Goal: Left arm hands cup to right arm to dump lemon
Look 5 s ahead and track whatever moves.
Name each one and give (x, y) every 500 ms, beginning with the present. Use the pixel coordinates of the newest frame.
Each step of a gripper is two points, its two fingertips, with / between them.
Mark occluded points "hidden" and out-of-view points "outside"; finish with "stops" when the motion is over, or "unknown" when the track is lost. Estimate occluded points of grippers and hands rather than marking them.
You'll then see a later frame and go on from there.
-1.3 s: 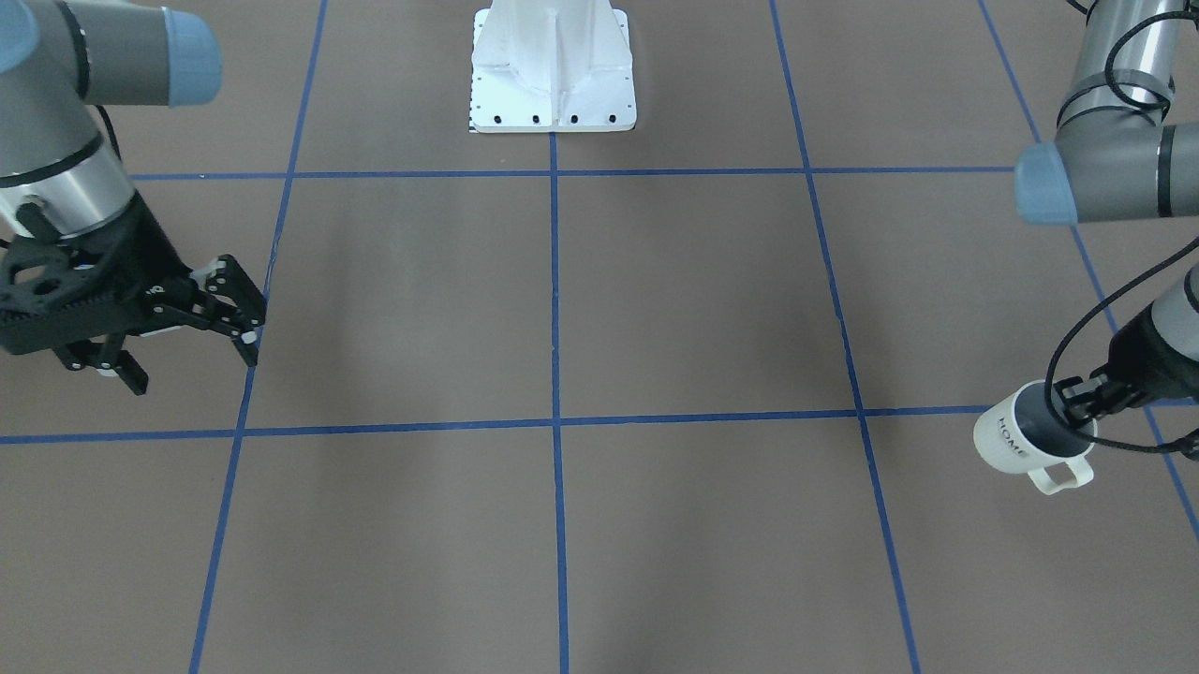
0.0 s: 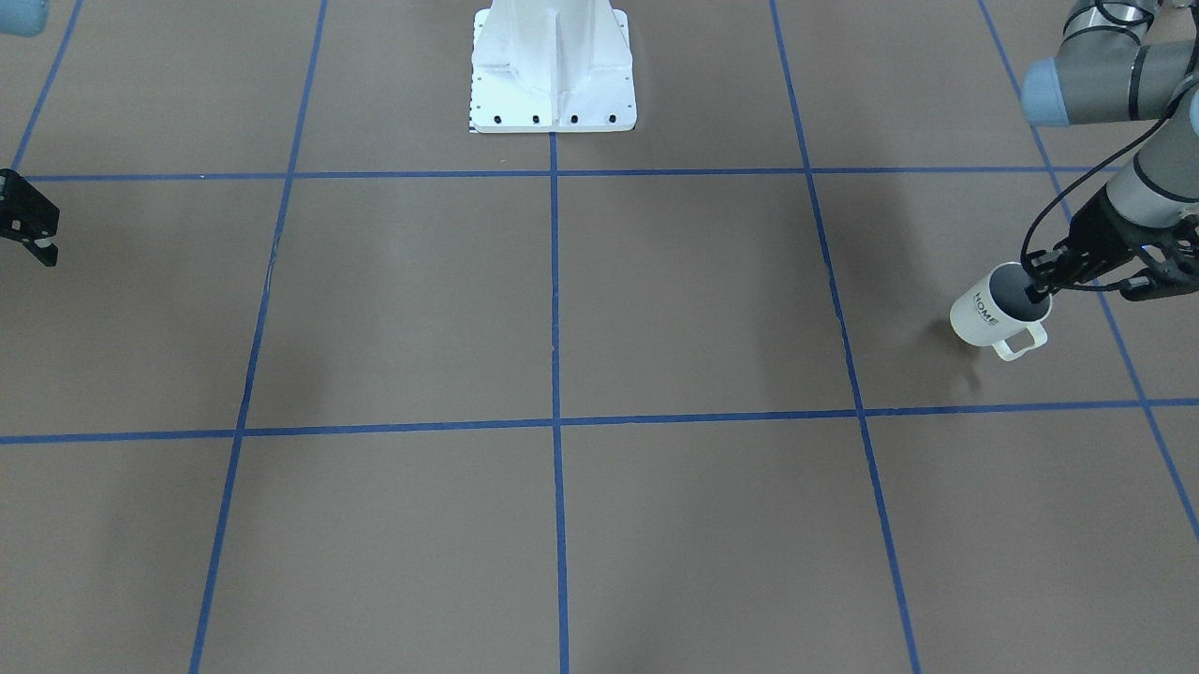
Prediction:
robot's left gripper: (1030, 297)/(1027, 297) (1026, 280)/(998, 282) (1082, 279)/(1015, 274) outside/(1135, 311) outside outside outside outside outside outside outside
robot's right gripper: (43, 257)/outside (34, 252)/outside (19, 254)/outside outside outside outside outside outside stops

